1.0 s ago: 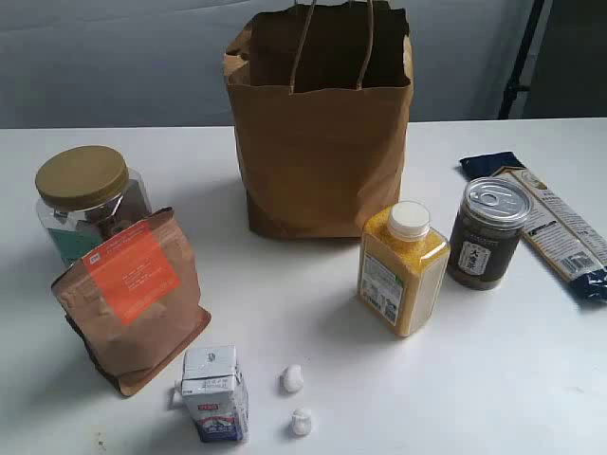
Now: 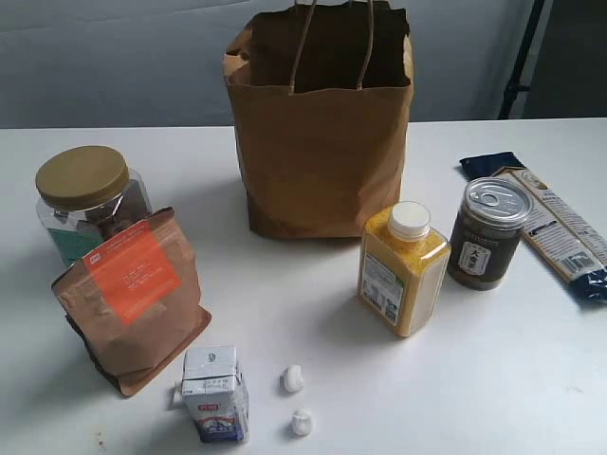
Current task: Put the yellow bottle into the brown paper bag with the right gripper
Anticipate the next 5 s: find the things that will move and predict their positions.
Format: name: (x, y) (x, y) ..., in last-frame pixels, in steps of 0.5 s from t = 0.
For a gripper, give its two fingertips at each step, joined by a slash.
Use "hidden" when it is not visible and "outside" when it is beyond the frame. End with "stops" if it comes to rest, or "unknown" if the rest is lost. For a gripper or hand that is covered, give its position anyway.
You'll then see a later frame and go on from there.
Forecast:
yellow bottle with white cap: (403, 270) (403, 270) (403, 270) (402, 269) (400, 266) (430, 198) (463, 103) (419, 69) (374, 34) (350, 22) (356, 44)
brown paper bag with handles: (320, 121) (320, 121) (320, 121) (320, 121) (320, 121) (320, 121) (320, 122) (320, 127) (321, 132) stops
right gripper: outside outside outside (389, 241)/(417, 219) (367, 256)/(393, 226) (397, 200)/(418, 173) (439, 111)/(456, 92) (397, 73)/(413, 57) (355, 34)/(370, 22) (332, 20)/(346, 7) (337, 43)/(352, 24)

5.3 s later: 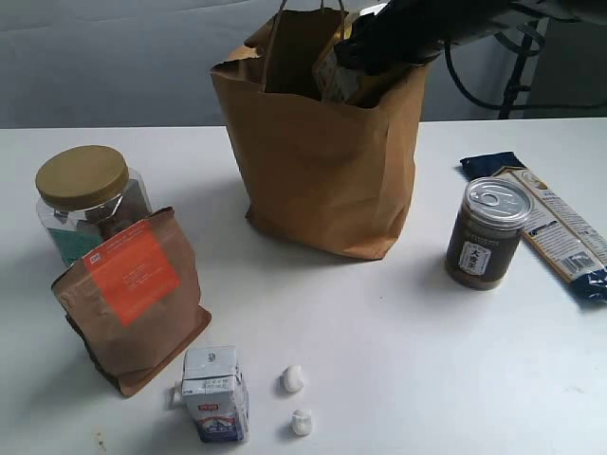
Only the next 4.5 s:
yellow bottle with white cap: (359, 58) (349, 95) hidden hidden hidden hidden hidden hidden hidden hidden
right gripper: (340, 57)/(355, 33) (342, 51)/(355, 20) outside outside outside outside outside outside outside outside

